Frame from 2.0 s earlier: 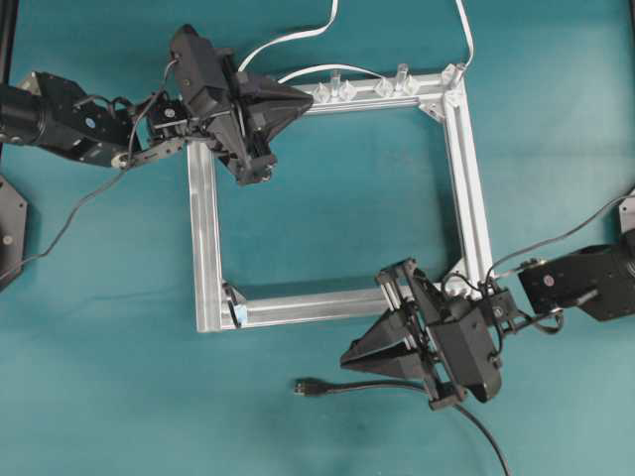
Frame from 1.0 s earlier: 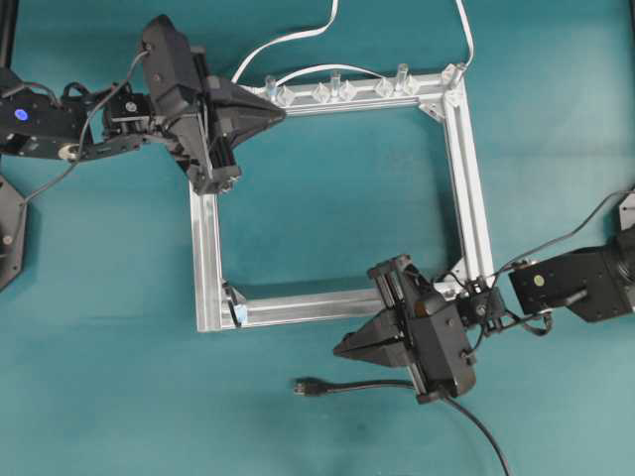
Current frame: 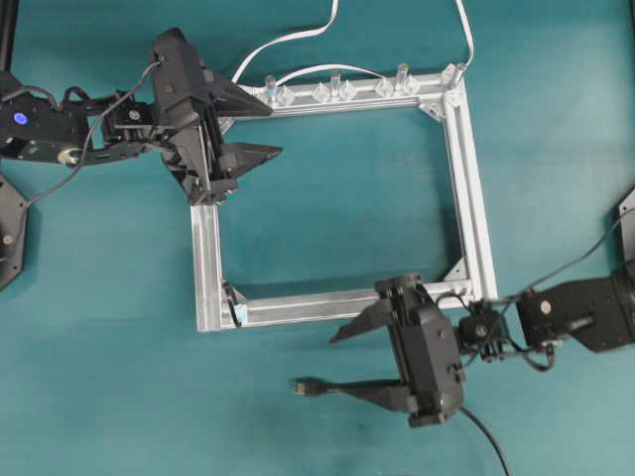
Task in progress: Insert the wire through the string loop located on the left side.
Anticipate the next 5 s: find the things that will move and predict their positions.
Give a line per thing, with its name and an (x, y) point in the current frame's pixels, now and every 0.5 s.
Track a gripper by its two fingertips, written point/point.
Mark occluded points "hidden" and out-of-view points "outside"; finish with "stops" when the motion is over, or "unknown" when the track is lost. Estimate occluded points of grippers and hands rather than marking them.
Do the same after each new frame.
black USB cable: (411, 387) (411, 387) (411, 387) (411, 387) (411, 390) (416, 392) (423, 394) (427, 387) (428, 370) (432, 337) (434, 318)
robot's left gripper: (269, 105)/(283, 155) (252, 107)/(265, 158) (245, 128)/(256, 179) (245, 129)/(256, 180) (245, 129)/(256, 180) (244, 131)/(254, 182) (244, 131)/(254, 182) (244, 133)/(254, 185) (244, 140)/(252, 193) (225, 147)/(231, 201) (203, 151)/(209, 206)
robot's right gripper: (345, 400)/(333, 342) (327, 413)/(325, 355) (329, 411)/(327, 355) (339, 412)/(336, 360) (338, 396)/(337, 380) (340, 391)/(339, 381) (341, 394)/(340, 385) (344, 397)/(343, 386) (336, 383)/(335, 373) (320, 336)/(318, 326) (315, 311)/(313, 301)

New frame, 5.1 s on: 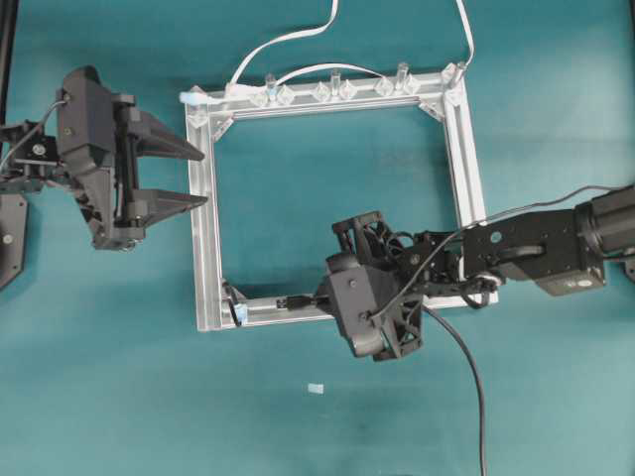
black USB cable: (435, 315) (435, 313) (432, 311) (428, 311) (415, 313) (397, 318) (383, 319) (375, 319) stops
robot's left gripper: (199, 152)/(205, 207) (190, 154)/(196, 209) (190, 156)/(194, 211) (190, 161)/(194, 215) (185, 176)/(187, 230) (179, 197)/(177, 252) (172, 219)/(166, 273) (167, 230)/(159, 284) (160, 250)/(150, 304) (154, 266)/(143, 320) (168, 272)/(159, 326)
robot's right gripper: (315, 308)/(313, 299) (314, 302)/(312, 292) (313, 302)/(312, 292) (313, 302)/(311, 293) (289, 307)/(287, 297) (264, 311)/(263, 301) (239, 312)/(238, 302) (233, 311)/(232, 301) stops

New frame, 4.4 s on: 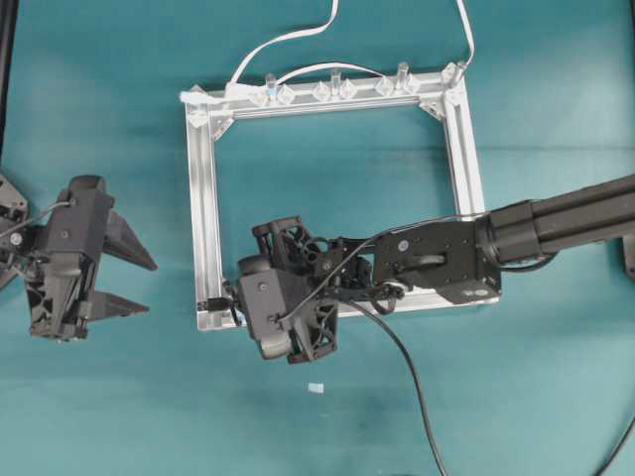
black USB cable: (375, 319) (375, 319) (375, 319) (375, 319) (375, 319) (375, 319) (375, 319) (375, 319) (373, 321) (369, 342) (367, 372)
robot's left gripper: (154, 263)/(144, 317) (164, 271)/(154, 325) (197, 275)/(188, 339) (210, 280)/(202, 343) (218, 275)/(212, 337) (218, 281)/(214, 327) (220, 293)/(218, 314) (221, 293)/(219, 314) (218, 292)/(216, 313) (182, 285)/(180, 305) (142, 280)/(138, 301)
robot's right gripper: (234, 311)/(232, 301) (234, 311)/(232, 301) (233, 311)/(231, 301) (233, 311)/(232, 301) (232, 310)/(230, 300) (231, 310)/(230, 300) (230, 309)/(229, 299) (234, 317)/(231, 292) (251, 341)/(243, 275) (269, 335)/(261, 269) (270, 335)/(262, 269)

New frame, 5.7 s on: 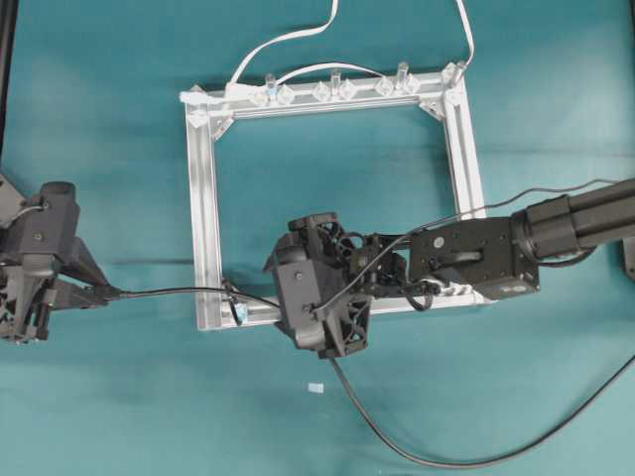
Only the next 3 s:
robot's left gripper: (106, 285)/(102, 306) (104, 273)/(96, 316) (104, 270)/(95, 319) (105, 253)/(97, 302) (106, 215)/(100, 266) (102, 205)/(98, 256) (102, 205)/(97, 256)
robot's right gripper: (269, 335)/(261, 268) (269, 335)/(261, 268) (269, 334)/(261, 268) (261, 312)/(256, 242) (284, 276)/(284, 202) (296, 257)/(303, 185) (298, 257)/(305, 185)

